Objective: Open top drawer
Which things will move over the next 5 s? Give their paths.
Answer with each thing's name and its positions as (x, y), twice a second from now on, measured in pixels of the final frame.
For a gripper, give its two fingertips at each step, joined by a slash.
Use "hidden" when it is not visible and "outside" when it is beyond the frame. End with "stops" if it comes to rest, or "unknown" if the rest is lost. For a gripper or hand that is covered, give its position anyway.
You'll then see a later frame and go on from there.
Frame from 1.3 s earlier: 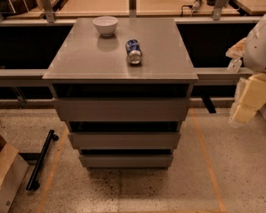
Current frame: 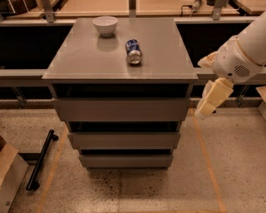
white robot gripper with yellow fingers: (199, 116)/(199, 63) (187, 118)/(190, 69) (175, 120)/(181, 74) (164, 122)/(173, 79) (156, 123)/(165, 84) (151, 124)/(160, 87) (150, 123)/(160, 88) (149, 123)/(161, 89) (151, 122)/(163, 91) (151, 120)/(163, 96) (153, 119)/(160, 104)

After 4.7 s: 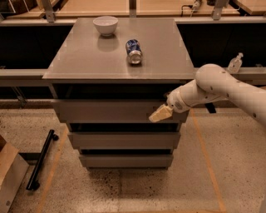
grey top drawer: (121, 104) (120, 109) (121, 110) (120, 110) (121, 110) (121, 114) (120, 116) (120, 119) (120, 123) (119, 126) (120, 127)
white robot gripper with yellow fingers: (151, 119)/(163, 97) (154, 119)/(159, 108) (154, 117)/(157, 110) (153, 116)/(155, 109) (148, 125)/(159, 107) (151, 136)/(166, 112) (153, 140)/(171, 115) (154, 142)/(174, 118) (154, 148)/(174, 124) (154, 151)/(177, 126) (153, 148)/(176, 121)

